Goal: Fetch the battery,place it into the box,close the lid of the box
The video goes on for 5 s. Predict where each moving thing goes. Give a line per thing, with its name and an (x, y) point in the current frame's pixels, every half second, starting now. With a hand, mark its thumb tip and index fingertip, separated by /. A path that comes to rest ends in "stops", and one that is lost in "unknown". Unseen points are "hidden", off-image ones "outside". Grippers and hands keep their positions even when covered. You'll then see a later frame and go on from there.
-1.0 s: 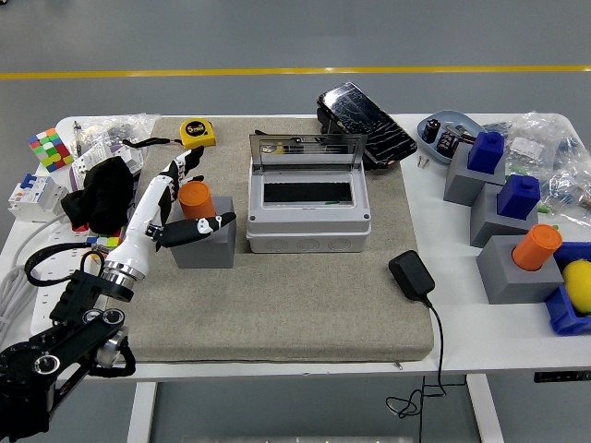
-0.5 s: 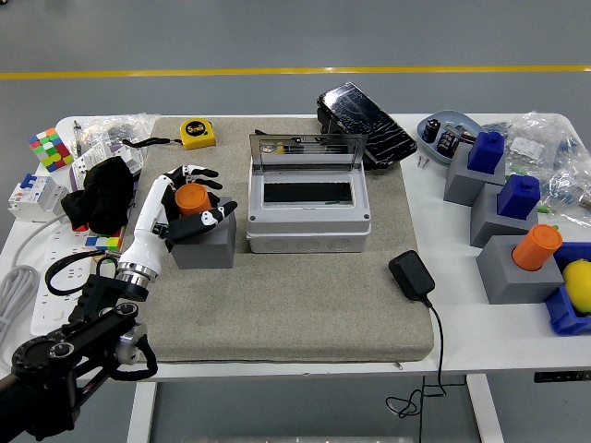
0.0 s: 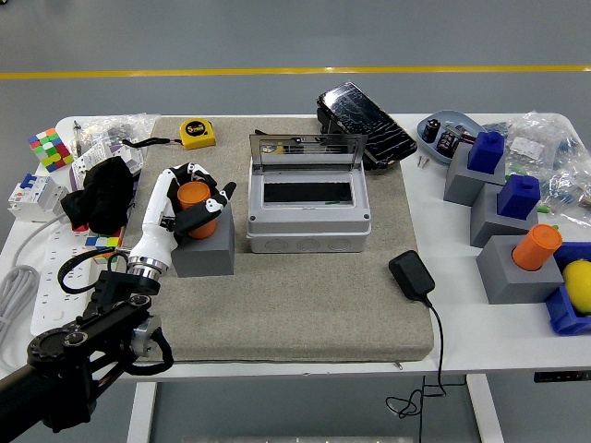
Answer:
orange cylindrical battery: (197, 209) (249, 181) (316, 189) (327, 190) (322, 192) (326, 197) stops
transparent hinged box lid: (307, 151) (307, 151) (307, 151) (307, 151) (307, 151) (307, 151) (307, 151) (307, 159) (307, 182) (307, 188) (307, 188)
left robot hand: (234, 185)/(216, 189) (298, 175)/(275, 175) (365, 212)/(351, 170) (367, 216)/(368, 174) (352, 218)/(363, 177) (367, 210)/(382, 148) (346, 177)/(348, 110) (340, 201)/(331, 131) (337, 235)/(333, 172) (309, 171)/(294, 108) (154, 111)/(134, 84)

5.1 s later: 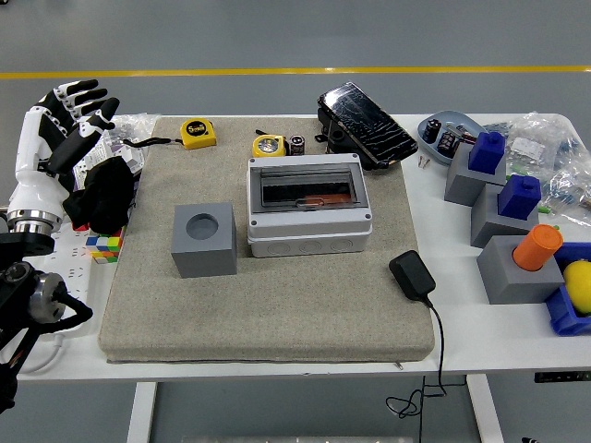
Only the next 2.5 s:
left robot hand: (117, 101)/(97, 83) (80, 80)/(56, 63) (86, 78)/(62, 58) (98, 83)/(75, 64) (99, 87)/(77, 69) (94, 87)/(73, 69)

